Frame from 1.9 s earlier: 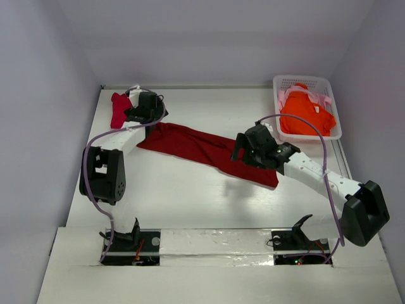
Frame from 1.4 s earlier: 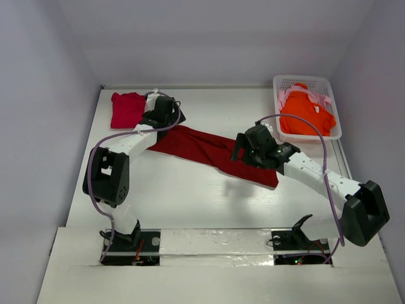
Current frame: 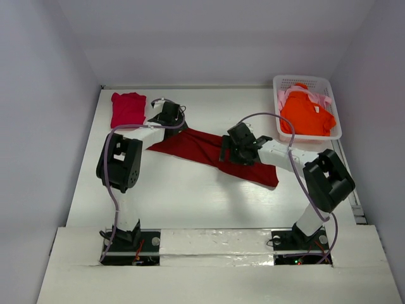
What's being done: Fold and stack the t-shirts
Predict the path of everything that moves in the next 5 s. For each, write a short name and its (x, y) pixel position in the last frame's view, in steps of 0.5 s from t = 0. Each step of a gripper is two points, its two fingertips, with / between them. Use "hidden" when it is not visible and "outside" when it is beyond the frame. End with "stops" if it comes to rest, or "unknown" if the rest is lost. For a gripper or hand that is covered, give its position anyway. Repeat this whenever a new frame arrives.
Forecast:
robot's left gripper: (165, 135)/(182, 127) (160, 129)/(178, 121) (152, 128)/(169, 120) (158, 127)/(175, 118) (166, 131)/(184, 123) (159, 131)/(176, 123) (155, 125)/(172, 116) stops
robot's right gripper: (221, 159)/(240, 162) (224, 159)/(243, 163) (226, 162)/(245, 167) (226, 162)/(245, 167) (227, 165)/(246, 170) (227, 165)/(246, 170) (226, 167)/(245, 171) (223, 168)/(241, 172) (227, 165)/(245, 170) (240, 157)/(261, 163) (240, 162)/(260, 166)

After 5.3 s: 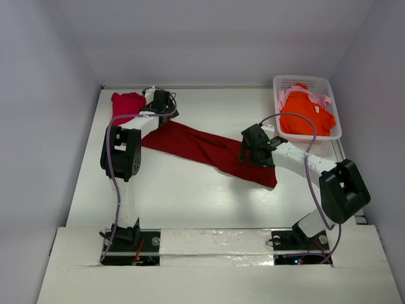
robot's left gripper: (155, 123)/(172, 114) (153, 124)/(170, 115) (152, 128)/(169, 119) (151, 125)/(168, 117) (151, 125)/(168, 117) (149, 128)/(167, 119) (148, 130)/(166, 122) (150, 136)/(169, 128) (151, 139)/(170, 131) (150, 143)/(168, 134) (148, 147)/(165, 137)
robot's right gripper: (245, 159)/(265, 164) (244, 166)/(263, 170) (240, 165)/(260, 170) (240, 165)/(259, 170) (240, 158)/(259, 163) (238, 163)/(256, 168) (232, 158)/(250, 163) (230, 153)/(248, 158) (231, 153)/(249, 159) (235, 155)/(253, 161) (238, 156)/(256, 163)

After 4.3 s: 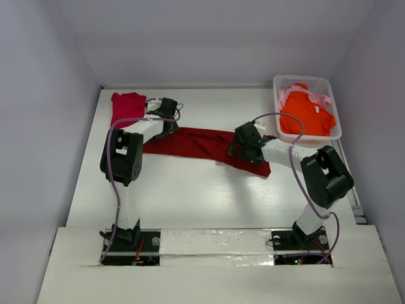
robot's left gripper: (151, 140)/(169, 131) (148, 145)/(165, 135) (149, 150)/(165, 139) (155, 154)/(171, 142) (157, 154)/(174, 142) (157, 154)/(174, 142) (158, 153)/(174, 141) (158, 154)/(174, 142) (158, 156)/(175, 144) (156, 160)/(173, 149) (161, 163)/(178, 151)
robot's right gripper: (233, 154)/(251, 160) (236, 156)/(255, 162) (240, 156)/(258, 162) (241, 152)/(260, 159) (239, 148)/(257, 154) (241, 151)/(258, 158) (232, 145)/(247, 151) (232, 143)/(248, 149) (239, 147)/(256, 152) stops

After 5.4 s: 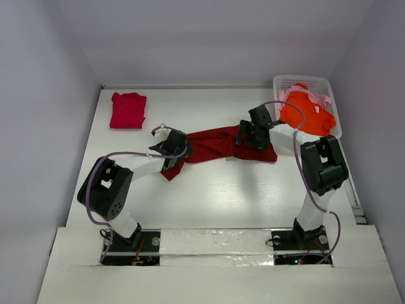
dark red t-shirt: (218, 146) (222, 145) (226, 144) (227, 143) (228, 142) (227, 141) (225, 143) (223, 146) (225, 147) (226, 150) (226, 152)
robot's left gripper: (173, 164)/(190, 153) (187, 164)/(204, 153) (193, 165)/(209, 154) (196, 165)/(212, 155) (196, 166)/(212, 155) (200, 168)/(216, 158) (205, 178)/(222, 169) (204, 184)/(222, 176) (212, 186)/(229, 179) (213, 191)/(229, 184) (213, 197)/(231, 190)
robot's right gripper: (239, 144)/(256, 148) (239, 142)/(256, 145) (237, 139)/(255, 142) (244, 133)/(262, 137) (240, 141)/(257, 145) (236, 136)/(252, 140) (234, 131)/(251, 135) (235, 132)/(251, 136) (234, 127)/(251, 130) (230, 125)/(247, 129) (227, 129)/(243, 132)

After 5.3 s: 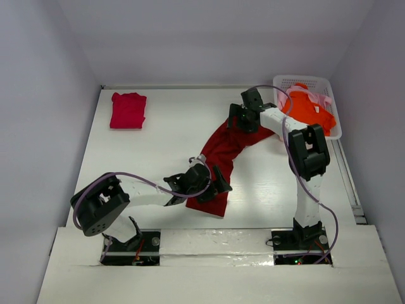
dark red t-shirt: (226, 154) (225, 156) (225, 157) (225, 157) (225, 156) (226, 155) (226, 155) (226, 157) (224, 161) stops
robot's left gripper: (213, 197)/(231, 190) (214, 199)/(232, 192) (216, 199)/(233, 193) (216, 200)/(233, 193) (216, 200)/(233, 193) (216, 200)/(233, 193) (217, 200)/(234, 194) (219, 207)/(237, 201) (219, 213)/(237, 208) (224, 213)/(242, 208) (225, 213)/(244, 208)
robot's right gripper: (227, 128)/(243, 132) (217, 125)/(233, 128) (219, 126)/(236, 128) (217, 125)/(234, 127) (224, 125)/(241, 128) (230, 124)/(247, 128) (225, 126)/(240, 130) (221, 123)/(236, 127) (217, 116)/(231, 121) (212, 115)/(226, 119) (215, 119)/(229, 122)

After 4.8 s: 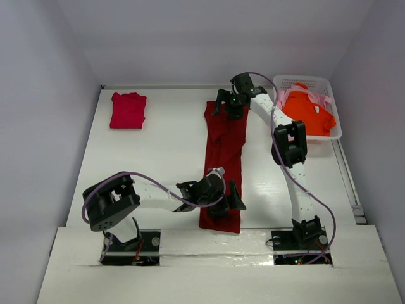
robot's left gripper: (227, 213)/(245, 209) (218, 208)/(238, 204) (210, 204)/(231, 201) (208, 192)/(230, 189) (197, 193)/(220, 190) (189, 198)/(212, 196) (181, 202)/(203, 199) (181, 207)/(201, 204) (186, 211)/(202, 208) (191, 212)/(199, 210) (195, 212)/(196, 212)
robot's right gripper: (212, 115)/(226, 119) (223, 111)/(239, 114) (231, 123)/(248, 125) (226, 149)/(243, 149) (229, 178)/(246, 180) (222, 196)/(239, 197) (218, 204)/(235, 207) (214, 216)/(232, 218) (213, 216)/(230, 218) (216, 217)/(226, 218) (221, 217)/(221, 217)

